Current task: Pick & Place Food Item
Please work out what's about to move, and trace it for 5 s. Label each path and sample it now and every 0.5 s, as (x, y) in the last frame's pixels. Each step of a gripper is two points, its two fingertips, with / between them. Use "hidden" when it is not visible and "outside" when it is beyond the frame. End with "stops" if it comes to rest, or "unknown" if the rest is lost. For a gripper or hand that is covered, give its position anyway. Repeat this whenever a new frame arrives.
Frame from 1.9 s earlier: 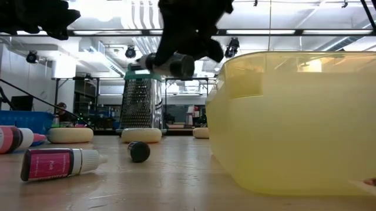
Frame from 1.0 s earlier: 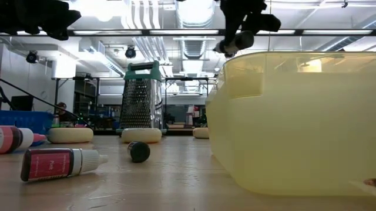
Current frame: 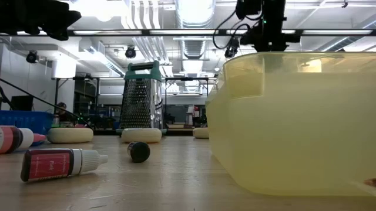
robot's right gripper: (264, 69)/(271, 68) (282, 91)/(289, 89) (271, 102)/(277, 101) (270, 117)/(276, 117) (278, 129)/(284, 129) (276, 134)/(282, 134) (274, 133)/(281, 134) (272, 133)/(283, 134) (272, 133)/(284, 134) (259, 105)/(270, 109) (237, 46)/(246, 56)

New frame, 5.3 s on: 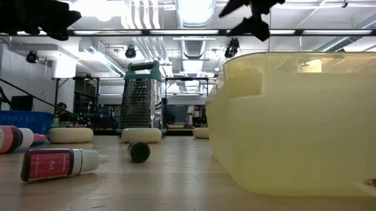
robot's right gripper: (219, 17)/(226, 34) (206, 15)/(213, 36) (176, 36)/(188, 59) (153, 49)/(172, 71) (142, 61)/(167, 79) (137, 79)/(165, 95) (126, 119)/(159, 131) (122, 123)/(156, 135) (123, 89)/(150, 103) (106, 90)/(129, 100) (118, 117)/(142, 122)

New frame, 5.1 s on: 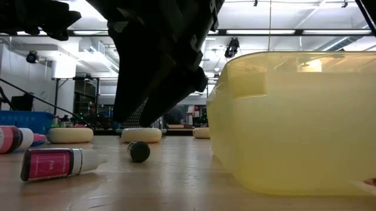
small dark dropper bottle: (138, 151) (138, 151) (138, 151) (139, 151) (134, 150) (130, 133) (135, 107) (165, 69) (198, 59) (232, 48) (258, 39)
translucent yellow plastic container: (300, 122) (304, 122) (308, 121) stops
robot's right gripper: (118, 119)/(141, 124) (118, 132)/(142, 135) (121, 150)/(147, 154) (125, 151)/(147, 155) (132, 153)/(141, 154) (132, 152)/(139, 153) (133, 107)/(140, 109) (174, 70)/(178, 73) (206, 45)/(210, 47) (233, 27)/(236, 28) (260, 45)/(264, 46)

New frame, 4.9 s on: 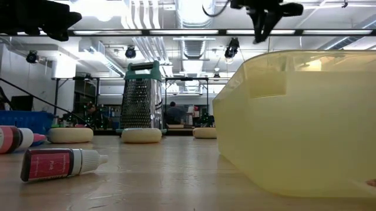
robot's right gripper: (258, 41)/(262, 41) (275, 67)/(279, 66) (285, 94)/(289, 93) (293, 116)/(298, 115) (310, 127)/(314, 125) (287, 127)/(292, 127) (277, 108)/(281, 108) (299, 122)/(303, 122) (296, 133)/(301, 133) (296, 134)/(301, 134) (292, 134)/(301, 134)

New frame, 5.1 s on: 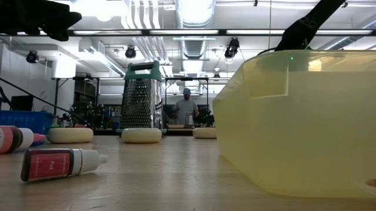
robot's right gripper: (291, 134)/(302, 134) (291, 134)/(303, 134) (281, 125)/(291, 126) (248, 83)/(255, 86) (209, 25)/(212, 34) outside outside outside outside/(204, 4) (162, 25)/(161, 29) (140, 33)/(138, 38)

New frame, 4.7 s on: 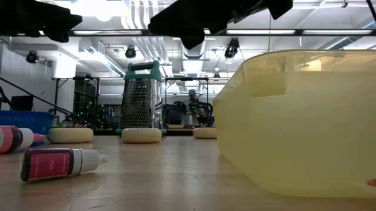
translucent yellow plastic container: (308, 121) (308, 121) (308, 121) (310, 121) (310, 121) (309, 121) (307, 121) (299, 122) stops
robot's right gripper: (151, 22)/(149, 26) (127, 52)/(125, 55) (88, 84)/(87, 87) (76, 114)/(75, 117) (82, 136)/(82, 139) (88, 145)/(88, 147) (67, 120)/(67, 122) (62, 112)/(63, 114) (59, 77)/(61, 85) (34, 83)/(41, 89) (59, 129)/(60, 132)

